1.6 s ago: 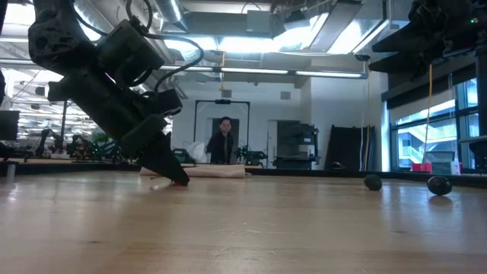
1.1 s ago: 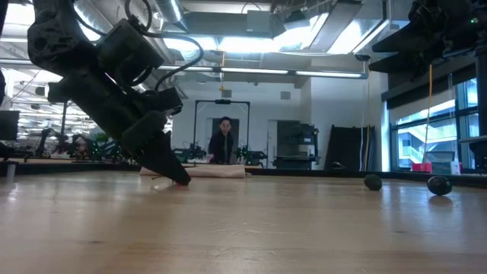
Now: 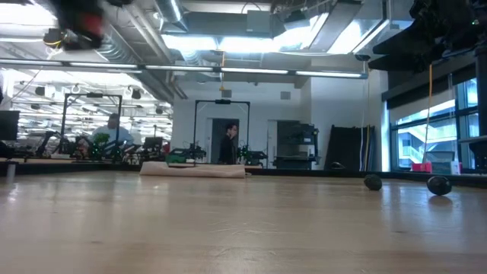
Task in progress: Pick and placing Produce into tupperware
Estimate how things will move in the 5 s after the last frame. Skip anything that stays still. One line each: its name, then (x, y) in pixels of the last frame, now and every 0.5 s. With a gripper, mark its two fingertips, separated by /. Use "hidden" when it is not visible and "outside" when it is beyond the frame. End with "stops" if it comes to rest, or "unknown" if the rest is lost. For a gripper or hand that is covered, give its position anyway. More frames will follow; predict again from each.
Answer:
robot's left gripper: (102, 38)/(100, 21) outside outside outside outside (61, 20)/outside outside (205, 35)/(200, 14) (192, 75)/(190, 58) stops
robot's right gripper: (374, 54)/(370, 67) (372, 47)/(368, 61) (368, 45)/(366, 60) (368, 45)/(366, 60) (368, 45)/(366, 60) (367, 34)/(365, 52) (357, 10)/(354, 30) (339, 44)/(341, 59) (362, 135)/(367, 138) (368, 173)/(381, 174) (366, 194)/(383, 194)

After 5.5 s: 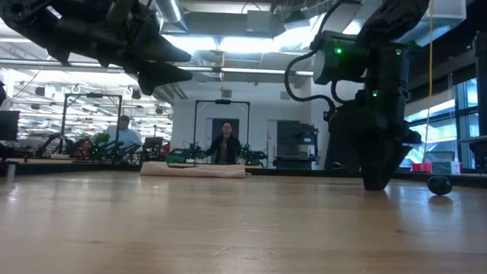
dark round fruit: (373, 182) (332, 155) (218, 72) (172, 129) (165, 173) (163, 178) stops
robot's left gripper: (192, 76)/(191, 59) (196, 59)/(193, 40) outside outside outside outside outside (183, 45)/(177, 29) (183, 96)/(164, 91) (183, 155)/(164, 156) (174, 182)/(153, 185)
robot's right gripper: (372, 197)/(381, 196) (327, 164)/(332, 167) (212, 76)/(217, 81) (161, 141)/(166, 145) (162, 172)/(168, 176) (159, 150)/(171, 162) (202, 26)/(211, 38) (305, 44)/(315, 55) (346, 58)/(356, 71) (354, 60)/(364, 72) (354, 60)/(364, 73)

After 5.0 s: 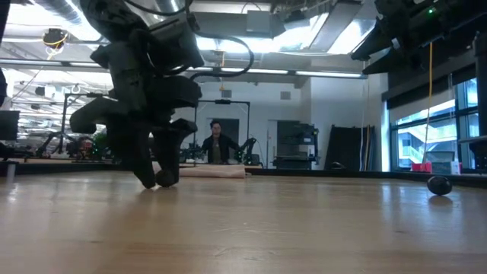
dark round fruit: (164, 178) (165, 179) (166, 179) (156, 161) (108, 75) (69, 14) hidden hidden hidden hidden hidden
robot's left gripper: (174, 182)/(153, 185) (170, 186)/(154, 188) (168, 187)/(161, 188) (163, 180)/(158, 180) (99, 75)/(96, 65) outside outside outside outside (63, 4)/outside outside
robot's right gripper: (354, 60)/(364, 73) (354, 60)/(364, 73) (354, 60)/(363, 73) (354, 60)/(363, 73) (354, 60)/(363, 72) (347, 41)/(355, 54) (347, 42)/(355, 54) (347, 42)/(355, 54) (347, 42)/(355, 53) (347, 32)/(351, 45) (370, 72)/(379, 83)

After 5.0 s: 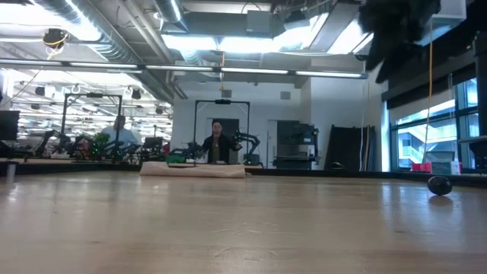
dark glossy oval fruit: (439, 185) (439, 185) (439, 185) (439, 185) (439, 185) (439, 185) (440, 186) (387, 140) hidden (156, 114) (153, 132)
robot's left gripper: outside outside (153, 29)/(150, 22) (154, 32)/(153, 27) (154, 32)/(153, 30) (153, 33)/(153, 33) (154, 35)/(152, 31) (154, 36)/(152, 30) outside outside outside
robot's right gripper: (370, 72)/(379, 83) (372, 95)/(380, 103) (392, 117)/(404, 126) (433, 148)/(433, 155) (458, 195)/(438, 191) (449, 204)/(429, 198) (444, 203)/(436, 200) (385, 160)/(383, 161) (224, 0)/(227, 8) (153, 87)/(157, 92) (147, 147)/(152, 151)

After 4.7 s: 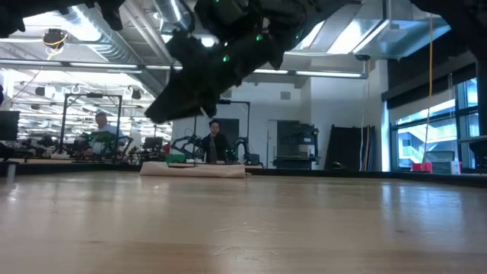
dark glossy oval fruit: (156, 114) (151, 143) (132, 163) (89, 170) (58, 176) (73, 176) (58, 176) (68, 176) (59, 176) (68, 176) (61, 176)
robot's left gripper: outside outside outside outside outside outside outside (154, 11)/outside (109, 73)/(95, 61) (104, 122)/(80, 118) (100, 146)/(72, 140)
robot's right gripper: (150, 115)/(154, 119) (147, 156)/(152, 159) (147, 155)/(153, 159) (191, 9)/(193, 23) outside (347, 29)/(344, 43) (354, 30)/(350, 43) (354, 29)/(350, 44) (354, 30)/(350, 44) (354, 32)/(350, 46) (354, 37)/(351, 50)

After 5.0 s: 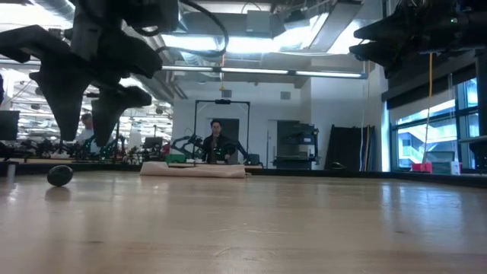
dark glossy oval fruit: (60, 176) (67, 176) (61, 176) (65, 176) (62, 161) (38, 65) hidden hidden hidden hidden hidden
robot's left gripper: (101, 145)/(73, 139) (80, 169)/(50, 166) (77, 184)/(48, 183) (71, 188)/(51, 188) (62, 182)/(45, 181) (29, 66)/(14, 52) outside outside outside outside outside
robot's right gripper: (354, 36)/(350, 49) (355, 39)/(351, 52) (355, 39)/(351, 52) (355, 39)/(351, 52) (355, 38)/(351, 52) (354, 35)/(351, 49) (354, 35)/(351, 49) (354, 29)/(350, 43) (354, 29)/(350, 43) (354, 13)/(350, 29) outside

